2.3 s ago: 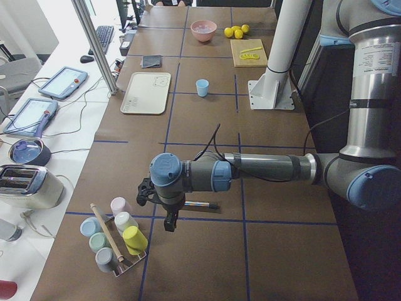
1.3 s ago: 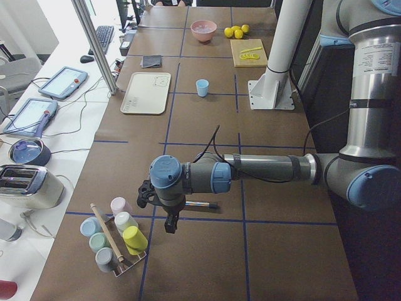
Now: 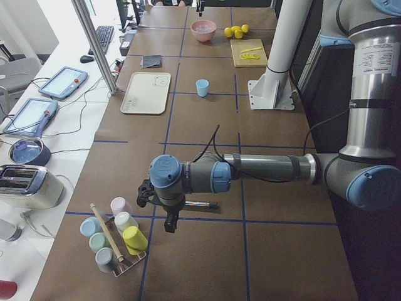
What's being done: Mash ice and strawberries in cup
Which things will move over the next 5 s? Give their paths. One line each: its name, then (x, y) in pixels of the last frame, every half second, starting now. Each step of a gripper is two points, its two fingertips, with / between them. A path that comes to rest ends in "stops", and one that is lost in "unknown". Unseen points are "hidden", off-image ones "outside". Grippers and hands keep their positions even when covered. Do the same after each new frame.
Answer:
clear ice cube: (206, 31) (206, 31) (206, 31) (206, 31) (206, 31) (206, 31) (204, 28) (202, 26) (198, 27) (195, 39) (198, 63)
robot's right gripper: (199, 18)/(197, 14) (204, 29)/(202, 24) (205, 32)/(203, 27) (206, 33)/(204, 29) (206, 34)/(204, 30) (206, 34)/(204, 31) (205, 34)/(204, 32) (204, 32)/(203, 31) (197, 27)/(196, 26) (195, 41)/(194, 40) (198, 66)/(197, 64)

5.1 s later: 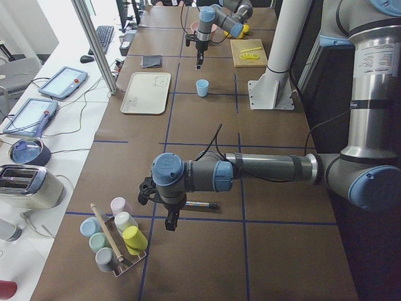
clear ice cube: (199, 67) (203, 78) hidden hidden hidden hidden hidden hidden hidden hidden hidden
robot's right gripper: (198, 69)/(198, 67) (203, 80)/(203, 78) (204, 84)/(204, 78) (201, 81)/(201, 72) (195, 64)/(194, 56) (195, 34)/(191, 28) (202, 22)/(198, 17) (204, 25)/(201, 19) (205, 29)/(203, 23) (207, 32)/(205, 26) (207, 32)/(205, 28)

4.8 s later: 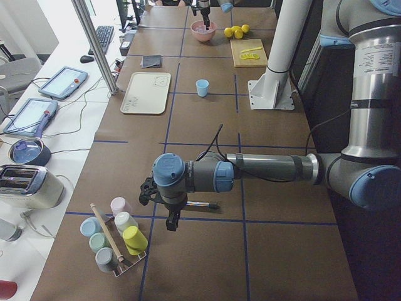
clear ice cube: (207, 29) (207, 28) (204, 24) (199, 29) (194, 38) (197, 63) (199, 71) (201, 78) (202, 82) hidden hidden
robot's right gripper: (207, 32)/(205, 27) (207, 31)/(206, 29) (204, 28)/(203, 26) (197, 26)/(196, 24) (194, 41)/(193, 39) (196, 66)/(196, 64) (200, 80)/(200, 78) (201, 82)/(202, 79) (202, 83)/(203, 76) (195, 76)/(197, 69) (191, 57)/(191, 50)

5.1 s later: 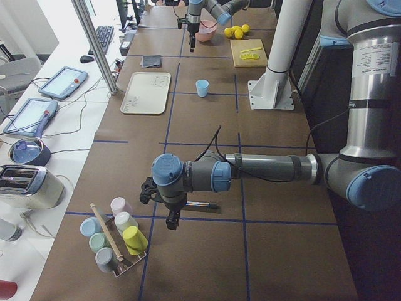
clear ice cube: (200, 29) (200, 29) (200, 29) (200, 29) (200, 29) (200, 28) (199, 26) (197, 23) (197, 38) (196, 54) (196, 68)
robot's right gripper: (191, 54)/(191, 47) (195, 34)/(192, 28) (200, 26)/(198, 21) (200, 27)/(199, 22) (199, 31)/(198, 26) (200, 31)/(198, 27) (200, 30)/(199, 29) (197, 26)/(197, 25) (189, 28)/(189, 27) (190, 53)/(190, 51) (196, 71)/(197, 69)

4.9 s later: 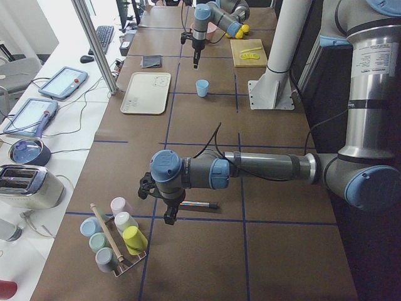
clear ice cube: (195, 67) (198, 73) (200, 79) (202, 83) hidden hidden hidden hidden hidden hidden hidden
robot's left gripper: (174, 219)/(181, 197) (175, 220)/(181, 198) (175, 221)/(181, 198) (175, 220)/(181, 198) (174, 219)/(181, 197) (174, 219)/(181, 197) (171, 217)/(179, 195) (162, 211)/(172, 190) (161, 209)/(172, 189) (164, 203)/(175, 183) (182, 196)/(189, 177)
robot's right gripper: (195, 69)/(196, 67) (200, 79)/(201, 77) (202, 81)/(202, 78) (201, 82)/(203, 73) (191, 70)/(192, 62) (186, 49)/(185, 42) (192, 27)/(189, 20) (203, 10)/(199, 5) (208, 3)/outside stops

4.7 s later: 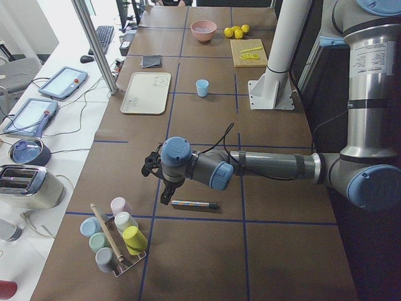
red strawberry: hidden hidden (216, 178) (216, 178) (216, 178) (216, 178) (215, 175) (209, 152) (201, 114) (193, 77) (196, 80)
robot's left gripper: (168, 200)/(178, 180) (187, 195)/(193, 176) (201, 187)/(204, 170) (210, 186)/(211, 170) (213, 186)/(215, 172) (213, 184)/(215, 173) (213, 177)/(214, 171) (207, 162)/(208, 157) (197, 118)/(198, 114) (191, 81)/(192, 78) (197, 73)/(197, 70)

